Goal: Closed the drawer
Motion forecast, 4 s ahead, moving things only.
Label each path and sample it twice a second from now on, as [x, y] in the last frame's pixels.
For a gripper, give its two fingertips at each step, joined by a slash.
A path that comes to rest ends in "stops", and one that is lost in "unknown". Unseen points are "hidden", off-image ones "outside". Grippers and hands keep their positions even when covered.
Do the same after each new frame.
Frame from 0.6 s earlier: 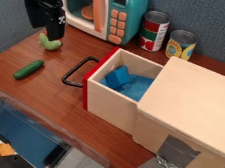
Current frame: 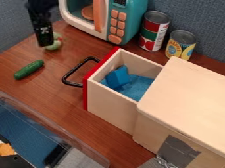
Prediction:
wooden drawer with red front and black handle: [118, 88] [118, 88] [118, 88] [123, 90] [137, 98] [157, 108] [167, 114] stops
blue block: [118, 77] [118, 77] [118, 77] [123, 80] [128, 82] hidden hidden hidden hidden
blue cloth: [133, 87] [133, 87] [133, 87] [137, 90] [142, 92] hidden hidden hidden hidden
black robot gripper: [46, 45]/[43, 35] [48, 62]/[54, 50] [50, 79]/[65, 65] [57, 90]/[75, 76] [72, 98]/[88, 85] [93, 108]/[107, 94] [95, 109]/[107, 95] [82, 92]/[90, 76] [75, 81]/[81, 65]

